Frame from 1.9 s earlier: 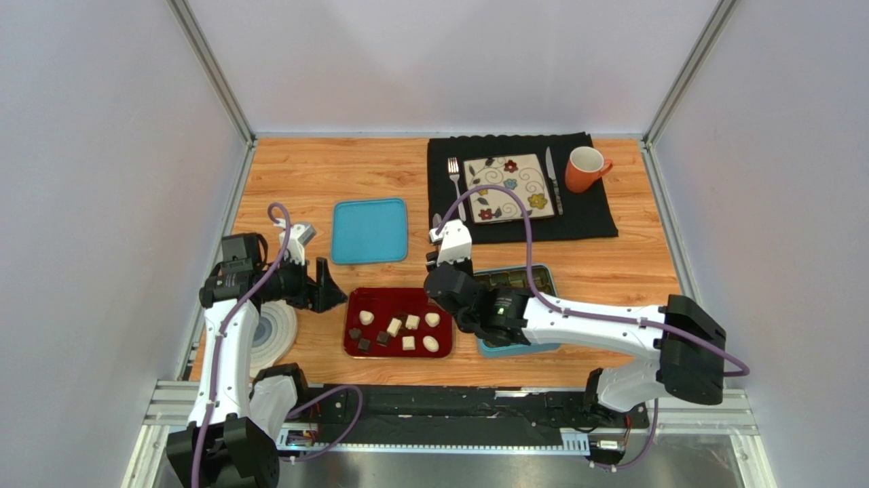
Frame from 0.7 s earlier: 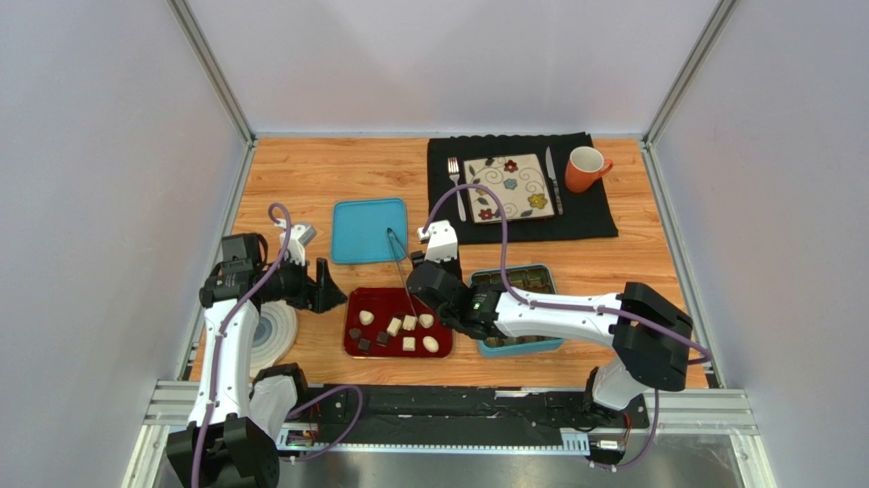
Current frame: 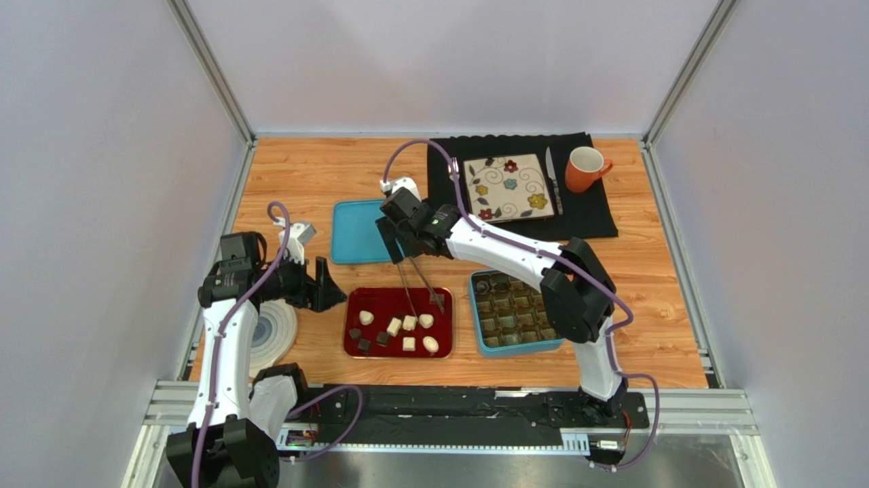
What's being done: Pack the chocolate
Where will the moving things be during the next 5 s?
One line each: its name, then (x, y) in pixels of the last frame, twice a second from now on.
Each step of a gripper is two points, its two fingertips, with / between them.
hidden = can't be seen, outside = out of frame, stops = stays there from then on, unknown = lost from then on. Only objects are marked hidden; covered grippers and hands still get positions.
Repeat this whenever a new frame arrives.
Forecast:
metal tongs: (413, 275) (414, 277) (415, 277) (416, 276) (417, 265) (419, 246) (409, 267) (377, 280) (361, 284) (350, 285) (347, 283)
robot's left gripper: (322, 288)/(346, 296) (322, 286)/(346, 295) (322, 286)/(346, 295) (322, 286)/(345, 295) (321, 286)/(345, 295) (321, 287)/(345, 296) (327, 276)/(348, 284) (340, 244)/(363, 255) stops
robot's right gripper: (399, 252)/(428, 239) (396, 273)/(424, 256) (400, 273)/(426, 257) (403, 270)/(414, 264) (409, 266)/(413, 264) (407, 233)/(411, 231) (397, 263)/(401, 260) (356, 270)/(359, 267) (343, 278)/(346, 275) (340, 276)/(343, 273) (336, 283)/(339, 281)

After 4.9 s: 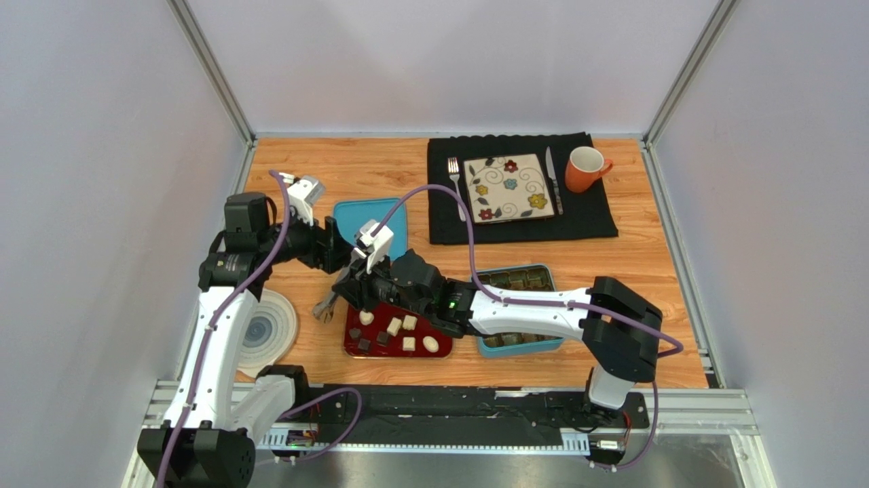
metal tongs: (346, 283) (348, 283) (409, 263) (443, 267) (444, 281) (440, 290) (441, 292) (444, 286) (481, 258) (522, 246) (526, 256)
white heart-shaped chocolate: hidden hidden (437, 317) (437, 317) (437, 317) (437, 317) (439, 316) (442, 306) (471, 274) (509, 263) (517, 277)
robot's left gripper: (338, 240)/(361, 252) (339, 240)/(362, 252) (337, 254)/(362, 267) (337, 270)/(362, 282) stops
robot's right gripper: (335, 284)/(339, 279) (337, 283)/(340, 280) (404, 251)/(408, 249) (437, 271)/(441, 268) (435, 275)/(444, 270) (433, 289)/(443, 283) (434, 293)/(446, 286) (436, 290)/(444, 285) (475, 244)/(484, 241) (523, 245)/(532, 243) (524, 244)/(533, 243)

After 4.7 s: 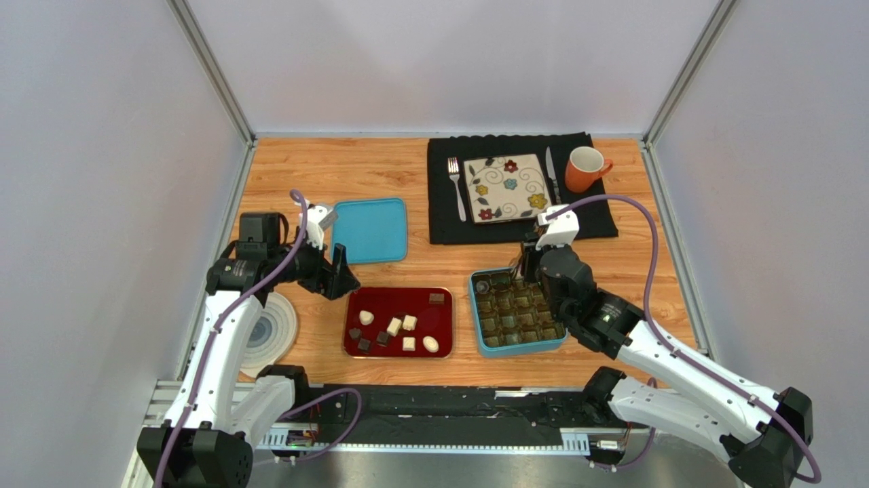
metal tongs: (527, 255) (526, 257) (526, 259) (522, 252) (460, 267) (415, 282) (402, 289) (402, 291) (407, 289) (414, 287) (418, 287)
robot's right gripper: (524, 244)/(533, 243) (522, 247)/(534, 246) (524, 251)/(538, 248) (523, 246)/(535, 244) (448, 271)/(458, 264) (404, 282)/(416, 273) (394, 291)/(407, 280) (394, 291)/(408, 280) (400, 289)/(414, 279) (407, 289)/(421, 280) (413, 288)/(427, 278)

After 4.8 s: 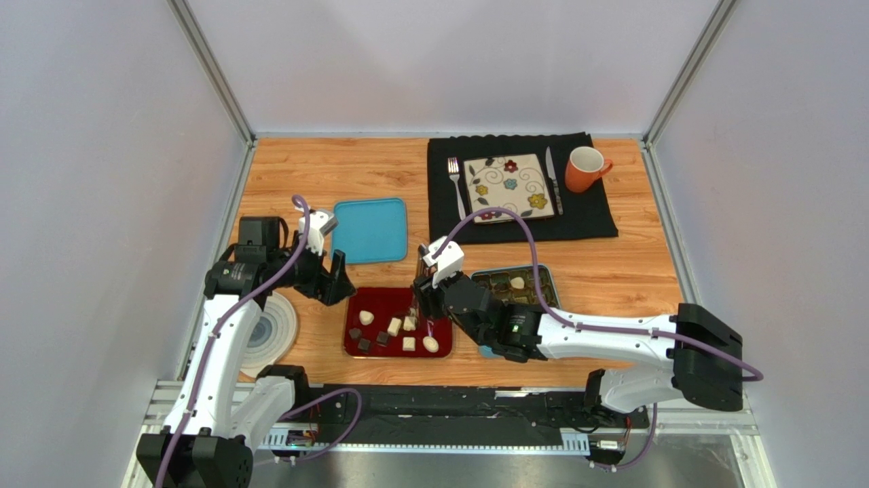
metal tongs: (418, 286) (417, 289) (414, 294) (413, 300) (411, 299) (411, 298) (414, 300) (412, 306) (401, 305) (379, 301) (365, 299)
robot's left gripper: (331, 275)/(356, 290) (330, 275)/(356, 290) (330, 275)/(355, 290) (330, 275)/(355, 290) (330, 275)/(355, 290) (330, 275)/(355, 290) (330, 275)/(355, 290) (330, 275)/(355, 290) (333, 274)/(357, 288) (349, 260)/(370, 272) (357, 261)/(377, 277)
robot's right gripper: (413, 286)/(427, 277) (411, 291)/(425, 281) (407, 297)/(421, 285) (403, 294)/(418, 282) (401, 295)/(411, 286) (404, 295)/(412, 289) (408, 289)/(415, 284) (404, 296)/(415, 287) (396, 301)/(407, 292) (370, 299)/(381, 289) (359, 298)/(371, 287)

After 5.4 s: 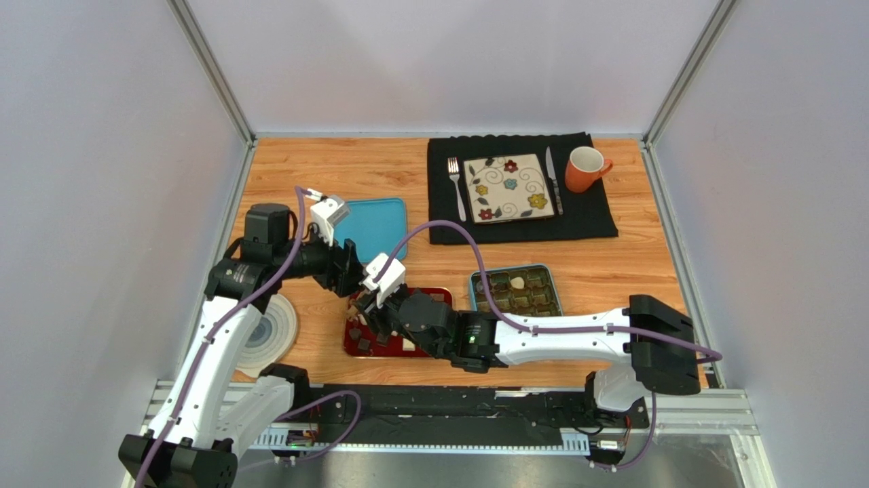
metal tongs: (363, 301) (376, 294) (386, 288) (373, 292) (360, 294) (354, 290) (353, 287) (353, 287) (354, 285) (363, 278) (414, 251)
white heart-shaped chocolate: (367, 317) (367, 317) (367, 317) (367, 317) hidden hidden (367, 317) (367, 317) (367, 317) (373, 309) (413, 281)
robot's left gripper: (358, 263)/(377, 279) (358, 263)/(377, 280) (343, 265)/(366, 282) (333, 264)/(360, 277) (334, 265)/(360, 278) (300, 252)/(331, 259) (302, 255)/(332, 260) (306, 258)/(336, 263) (306, 259)/(336, 264) (298, 266)/(328, 270) (299, 277)/(328, 282)
robot's right gripper: (355, 299)/(366, 288) (366, 295)/(372, 289) (375, 286)/(385, 277) (367, 294)/(378, 283) (349, 291)/(360, 280) (348, 287)/(359, 275) (344, 287)/(355, 275) (344, 285)/(356, 273) (344, 284)/(355, 274) (347, 280)/(354, 274) (398, 245)/(406, 239)

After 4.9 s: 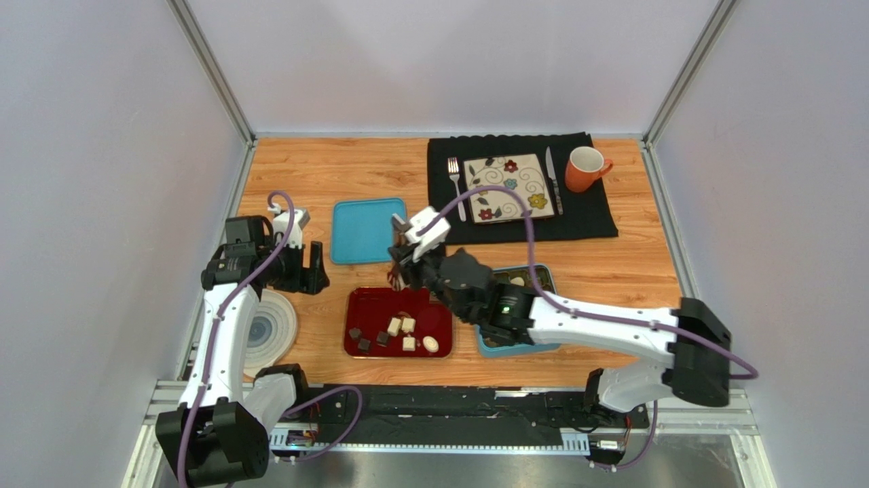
metal tongs: (396, 252) (499, 247) (542, 245) (551, 245) (538, 246) (481, 261) (432, 272) (398, 285) (389, 293) (397, 296) (405, 301)
white heart-shaped chocolate: (396, 282) (493, 276) (534, 278) (540, 279) (536, 281) hidden (536, 281) stops
robot's right gripper: (391, 248)/(399, 243) (503, 235)/(512, 232) (540, 238)/(549, 237) (543, 237)/(561, 236) (538, 235)/(551, 234) (478, 253)/(488, 249) (423, 268)/(433, 261) (380, 285)/(391, 275) (375, 287)/(388, 275) (386, 284)/(399, 273) (390, 281)/(401, 273)

